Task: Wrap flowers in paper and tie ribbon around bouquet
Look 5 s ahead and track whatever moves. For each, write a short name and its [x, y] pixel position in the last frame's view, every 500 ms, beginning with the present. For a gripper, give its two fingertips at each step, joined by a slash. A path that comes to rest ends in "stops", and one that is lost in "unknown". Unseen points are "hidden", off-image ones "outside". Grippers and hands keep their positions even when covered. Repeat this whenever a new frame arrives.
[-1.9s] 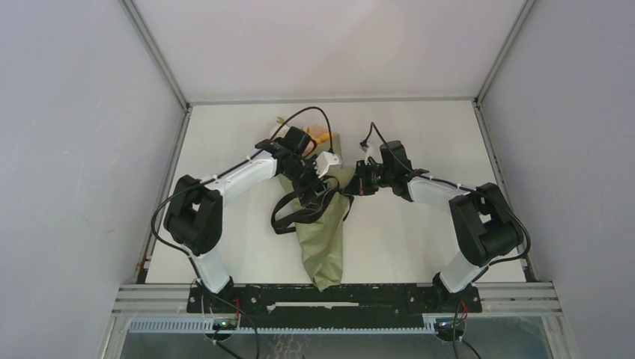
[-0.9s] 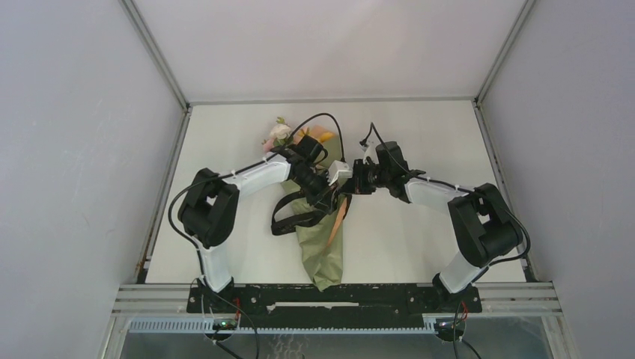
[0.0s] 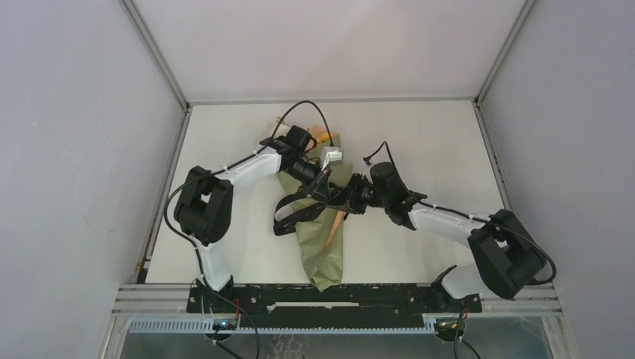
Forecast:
robot's left gripper: [332, 204]/[332, 204] [327, 203]/[327, 203] [328, 205]/[328, 205] [328, 208]/[328, 208] [328, 207]/[328, 207] [306, 197]/[312, 206] [283, 196]/[294, 207] [287, 201]/[287, 201] [285, 198]/[286, 199] [283, 199]/[283, 199] [280, 197]/[280, 197]
robot's right gripper: [328, 203]/[329, 204] [332, 198]/[337, 202] [330, 189]/[334, 194] [327, 189]/[332, 195] [329, 195]/[329, 195] [333, 201]/[333, 201] [333, 206]/[333, 206] [340, 203]/[340, 203] [343, 207]/[343, 207] [340, 210]/[340, 210] [343, 213]/[343, 213]

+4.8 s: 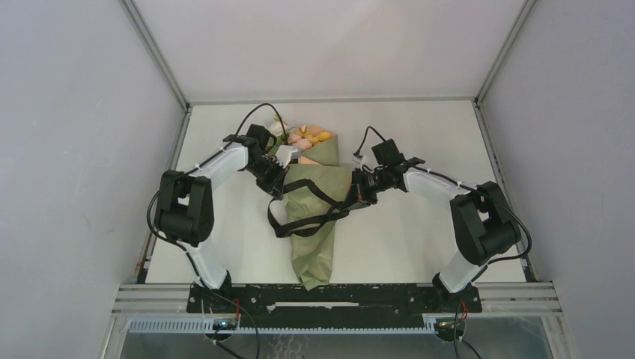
flower bouquet in green paper: [314, 195] [313, 194] [314, 193] [315, 193] [314, 189] [311, 165] [311, 176] [311, 181] stops
black ribbon: [311, 213] [314, 227] [314, 213] [314, 211] [315, 205] [320, 183] [320, 193] [322, 198] [314, 197] stops
robot's left gripper: [282, 198]/[282, 198] [276, 194]/[276, 194] [271, 191]/[271, 191] [272, 191]/[272, 191] [273, 190]/[273, 190] [178, 209]/[178, 209] [178, 207]/[178, 207] [211, 172]/[211, 172] [257, 163]/[257, 163] [251, 171]/[251, 171] [246, 170]/[246, 170]
robot's right gripper: [341, 210]/[341, 210] [365, 229]/[365, 229] [370, 187]/[370, 187] [344, 163]/[344, 163] [331, 154]/[331, 154] [462, 185]/[462, 185] [471, 183]/[471, 183] [434, 174]/[434, 174] [366, 193]/[388, 182] [290, 208]/[293, 181] [287, 193]/[287, 193]

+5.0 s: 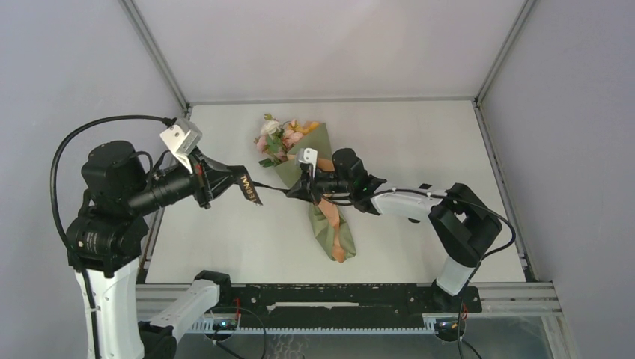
black ribbon: [315, 195] [319, 198] [320, 198] [323, 198] [323, 198] [346, 198] [345, 196] [343, 194] [308, 169] [306, 178] [305, 182]
robot's left gripper: [244, 169]/[244, 169] [216, 209]/[237, 224] [274, 185]/[289, 207] [299, 189]/[313, 204] [311, 187]/[312, 189] [315, 191]/[315, 191] [314, 191]/[314, 191] [314, 197]/[314, 197] [312, 203]/[312, 203] stops
robot's right gripper: [288, 192]/[288, 192] [303, 179]/[303, 179] [301, 181]/[301, 181] [303, 182]/[303, 182] [305, 180]/[305, 180] [370, 168]/[388, 169] [395, 199]/[413, 204] [405, 128]/[405, 128] [261, 126]/[261, 126] [265, 159]/[283, 146] [324, 210]/[323, 183]

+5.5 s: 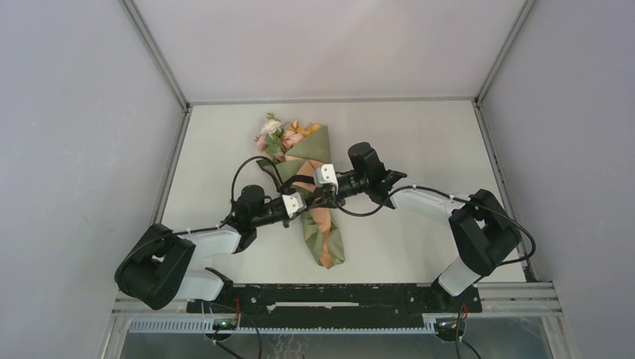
black ribbon: [304, 182] [303, 187] [300, 197] [300, 198] [300, 199] [300, 201] [303, 206] [306, 214] [308, 215] stops
robot's left gripper: [312, 206]/[312, 206] [309, 202]/[313, 222] [282, 186]/[284, 204] [285, 186]/[287, 198] [290, 175]/[290, 176] [288, 185]/[288, 185] [295, 218]/[295, 218] [326, 224]/[326, 224] [337, 206]/[337, 206] [349, 219]/[349, 219] [351, 211]/[353, 222]
robot's right gripper: [308, 206]/[307, 201] [313, 201]/[313, 201] [315, 196]/[315, 196] [315, 195]/[315, 195] [315, 195]/[315, 195] [314, 194]/[314, 194] [315, 195]/[315, 195] [309, 183]/[309, 183] [306, 180]/[306, 180] [309, 177]/[309, 177] [312, 179]/[312, 179]

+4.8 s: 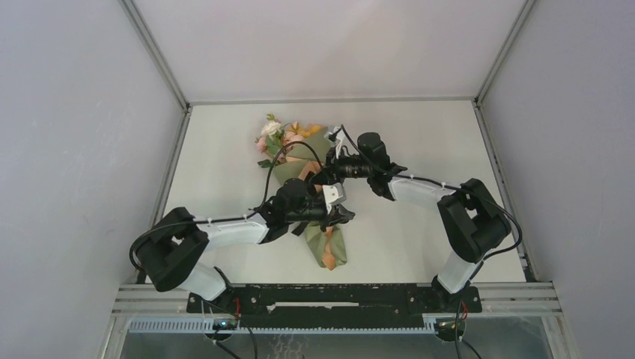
robot's left gripper: [354, 217]/[354, 217] [333, 204]/[332, 232] [315, 191]/[315, 217] [298, 179]/[302, 195] [301, 186]/[303, 199] [306, 185]/[308, 193] [307, 193]/[307, 193] [299, 192]/[299, 192] [297, 189]/[297, 189] stops
robot's right gripper: [311, 179]/[311, 179] [313, 180]/[313, 180] [313, 180]/[313, 180] [308, 195]/[308, 195] [306, 196]/[306, 196] [307, 196]/[307, 196] [307, 197]/[307, 194] [323, 194]/[327, 184] [319, 198]/[321, 194] [327, 204]/[327, 204] [327, 186]/[329, 181]

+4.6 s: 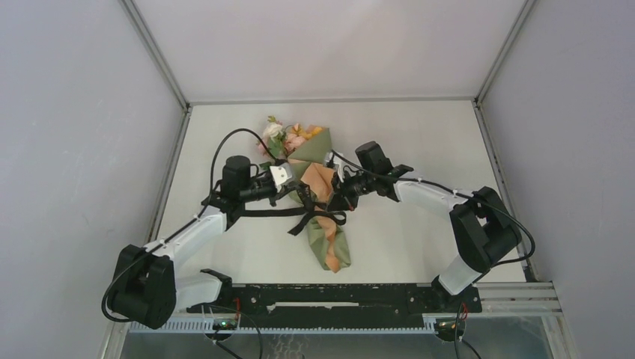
robot's right gripper: [326, 210]/[326, 210] [326, 169]/[328, 166] [320, 197]/[321, 196] [326, 199]/[327, 197] [334, 192]/[335, 191] [327, 197]/[328, 196] [321, 207]/[322, 204] [317, 214]/[319, 209] [319, 218]/[320, 215] [323, 211]/[323, 211] [328, 200]/[328, 200]

